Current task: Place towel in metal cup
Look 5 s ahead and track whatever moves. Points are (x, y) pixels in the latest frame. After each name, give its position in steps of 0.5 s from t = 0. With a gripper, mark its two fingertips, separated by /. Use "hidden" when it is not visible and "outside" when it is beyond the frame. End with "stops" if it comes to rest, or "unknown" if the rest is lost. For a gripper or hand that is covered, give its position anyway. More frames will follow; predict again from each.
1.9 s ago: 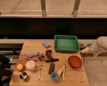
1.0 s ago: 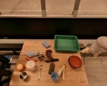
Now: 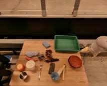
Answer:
robot's right gripper: (83, 51)/(95, 56) (74, 48)/(85, 50) (63, 47)/(74, 46) (64, 47)/(74, 46) (60, 47)/(71, 46) (47, 49)/(57, 45) (38, 49)/(48, 45) (38, 50)/(48, 45) (33, 50)/(42, 45) (31, 52)/(40, 48) (32, 53)/(40, 49)

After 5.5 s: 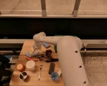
gray-blue towel: (32, 54) (32, 54) (32, 54) (31, 54) (32, 52) (34, 50) (33, 52) (31, 54) (27, 56) (24, 59) (19, 67)
robot's right gripper: (32, 54)/(40, 50) (31, 55)/(39, 52) (34, 55)/(37, 53) (35, 54)/(36, 54) (35, 52)/(36, 51) (38, 49)/(38, 49) (37, 52)/(38, 52) (34, 52)/(35, 52) (34, 52)/(35, 52) (28, 56)/(29, 56) (23, 64)/(23, 63)

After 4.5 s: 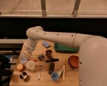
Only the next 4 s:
gray-blue towel: (24, 59) (19, 67) (21, 71) (23, 73) (23, 74) (23, 75) (22, 75) (22, 72) (25, 72)
robot's right gripper: (28, 56)/(29, 56) (23, 64)/(23, 63) (25, 68)/(26, 67) (28, 70)/(28, 69) (27, 72)/(28, 71) (26, 72)/(27, 71) (26, 72)/(26, 71) (24, 72)/(27, 66) (23, 71)/(28, 61)

